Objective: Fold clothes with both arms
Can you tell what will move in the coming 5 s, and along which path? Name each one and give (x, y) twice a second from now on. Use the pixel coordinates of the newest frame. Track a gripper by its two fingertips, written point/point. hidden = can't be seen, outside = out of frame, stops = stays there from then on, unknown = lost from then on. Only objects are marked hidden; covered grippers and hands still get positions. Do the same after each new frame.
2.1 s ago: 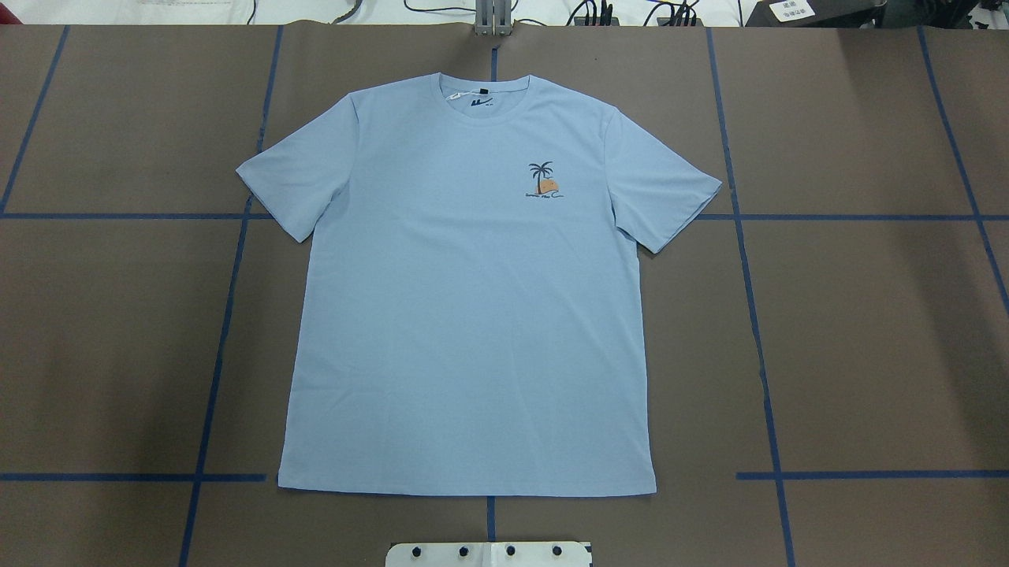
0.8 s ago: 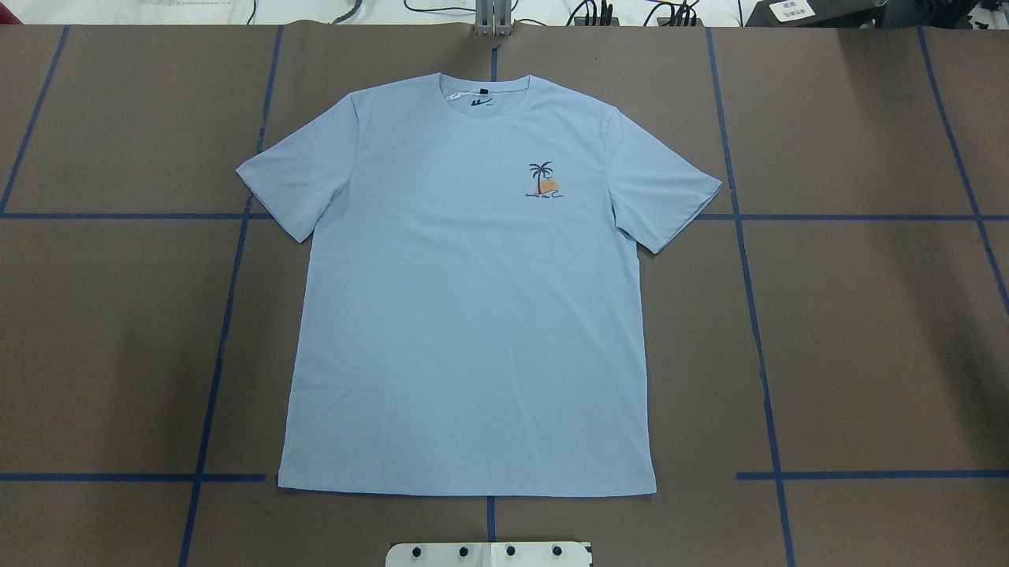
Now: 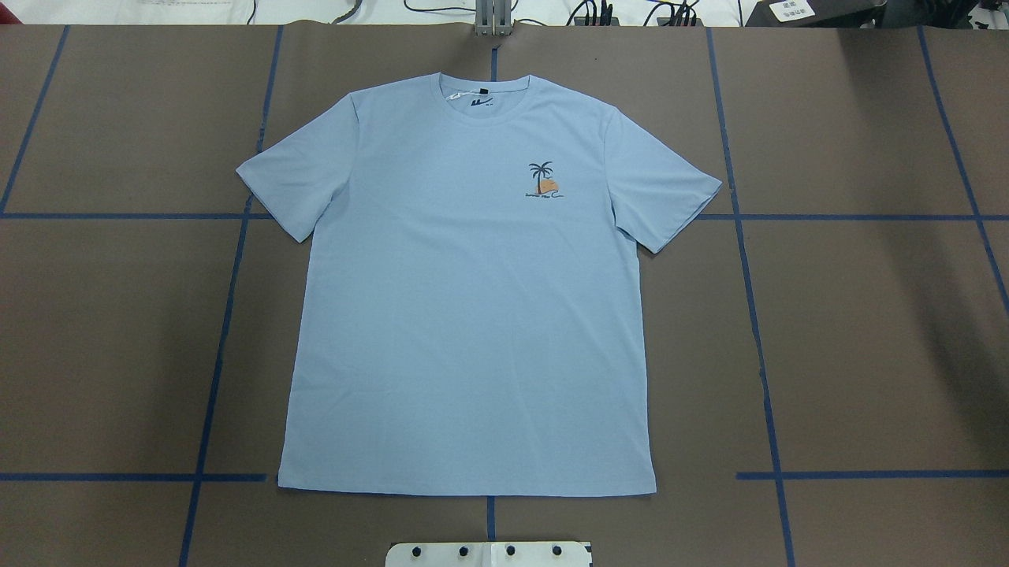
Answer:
robot's right gripper: outside (972, 89)/outside (778, 109)/(832, 113) (712, 153)/(755, 156) (711, 167)/(745, 169) (702, 182)/(730, 183) (704, 186)/(727, 187) (705, 185)/(719, 185) (707, 180)/(707, 180) (684, 161)/(684, 161) (609, 162)/(610, 162)

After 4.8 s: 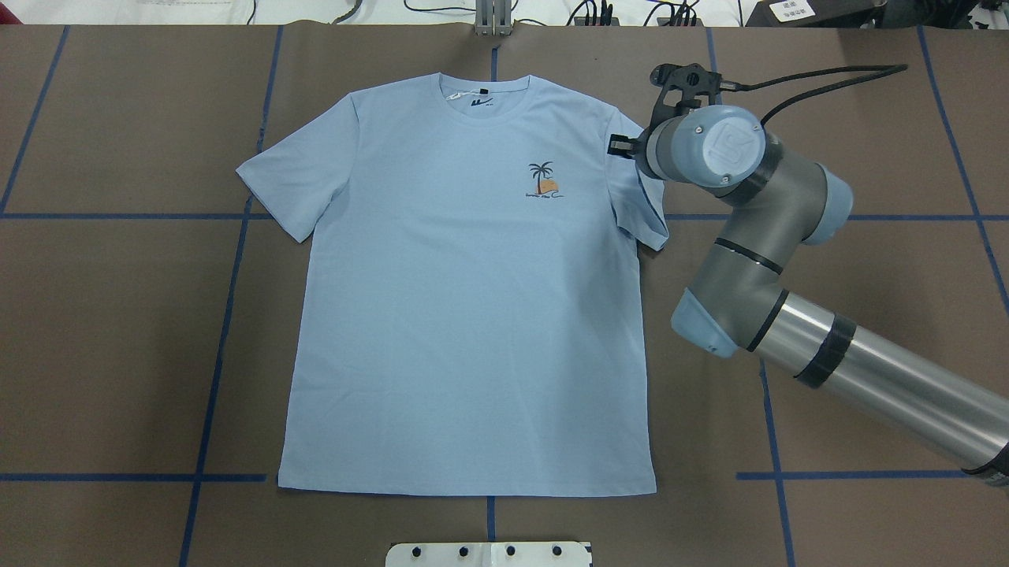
robot's left gripper: outside outside outside outside outside outside outside (83, 94)/(135, 99) (189, 125)/(222, 123) (214, 147)/(245, 145) (228, 166)/(256, 166)
robot's right gripper: (637, 155)/(637, 155) (579, 176)/(579, 176) (561, 182)/(561, 182) (559, 181)/(560, 181) (552, 175)/(565, 176) (559, 118)/(614, 124) (682, 42)/(747, 41) (834, 35)/(898, 27) (861, 42)/(924, 35) stops

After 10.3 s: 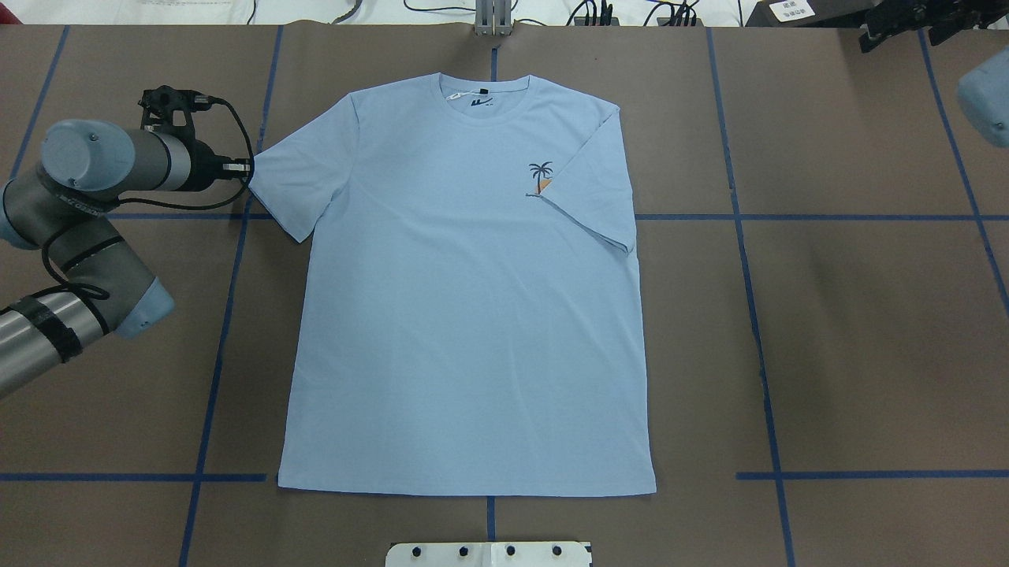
robot's left gripper: (242, 171)/(250, 171) (251, 170)/(252, 170) (271, 160)/(271, 160) (347, 170)/(347, 170) (393, 170)/(394, 169) (403, 169)/(405, 169) (380, 171)/(419, 168) (336, 190)/(392, 194) (313, 213)/(370, 218) (302, 248)/(353, 254) (260, 290)/(306, 291)
robot's right gripper: (864, 47)/(928, 40) (864, 47)/(928, 40) (864, 47)/(928, 40) (865, 48)/(929, 41) (864, 48)/(928, 41) (865, 48)/(929, 42) (862, 48)/(926, 42) (804, 98)/(869, 102) (763, 175)/(831, 192) (726, 234)/(790, 265) (661, 349)/(717, 374)

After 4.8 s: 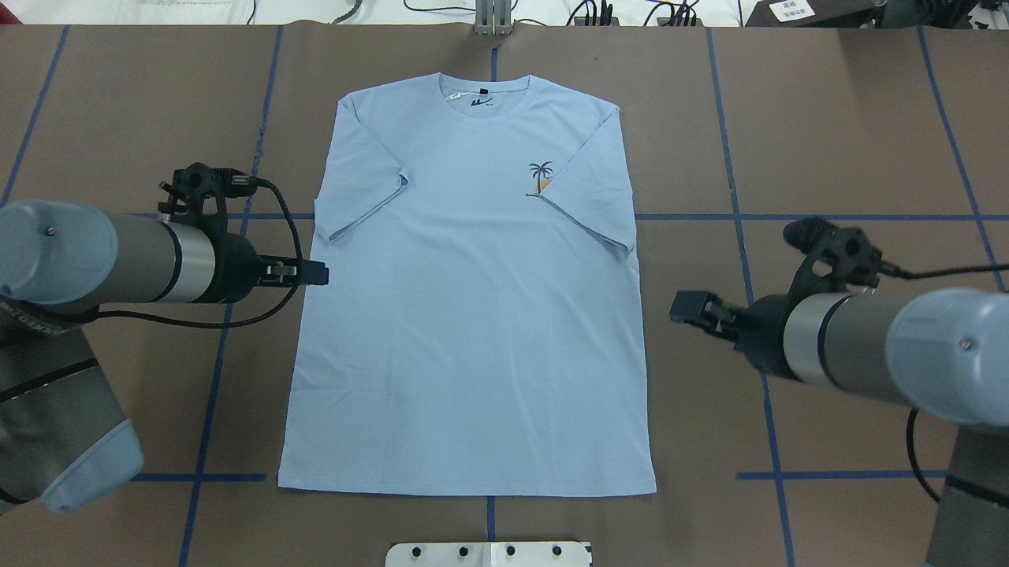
robot's left gripper: (282, 273)/(327, 275) (245, 334)/(292, 332) (270, 400)/(314, 394) (278, 454)/(319, 446) (274, 477)/(315, 469) (278, 482)/(314, 475) (280, 485)/(316, 478) (285, 485)/(315, 480) (297, 481)/(305, 480) (304, 481)/(306, 480) (310, 481)/(311, 480)
robot's right gripper: (679, 309)/(739, 337) (648, 394)/(699, 416) (631, 433)/(680, 457) (626, 435)/(676, 460) (624, 435)/(675, 461) (624, 434)/(675, 459) (624, 433)/(675, 459) (624, 433)/(675, 459) (623, 433)/(675, 459) (627, 447)/(671, 471) (636, 465)/(677, 485)

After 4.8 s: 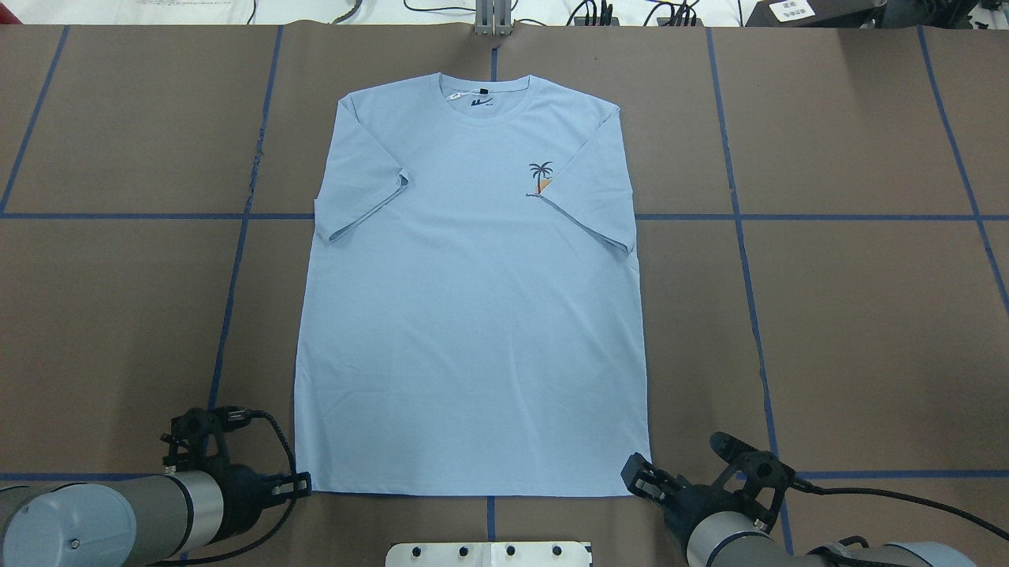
light blue T-shirt: (475, 293) (475, 293) (475, 293) (475, 293) (475, 293) (475, 307) (475, 331) (474, 344) (469, 289) (468, 256) (468, 253)
robot's left gripper: (309, 481)/(310, 480) (310, 480)/(312, 480) (312, 480)/(313, 479) (311, 480)/(312, 479) (312, 480)/(313, 479) (312, 479)/(313, 479) (282, 520)/(284, 519) (274, 445)/(276, 445) (283, 277)/(285, 277) (286, 187)/(288, 188) (304, 170)/(305, 170)
robot's right gripper: (634, 460)/(674, 480) (638, 470)/(679, 489) (635, 474)/(670, 490) (636, 477)/(662, 489) (643, 482)/(651, 486) (654, 482)/(655, 482) (691, 496)/(692, 497) (691, 431)/(693, 431) (679, 289)/(680, 289) (653, 204)/(654, 205) (632, 177)/(633, 177)

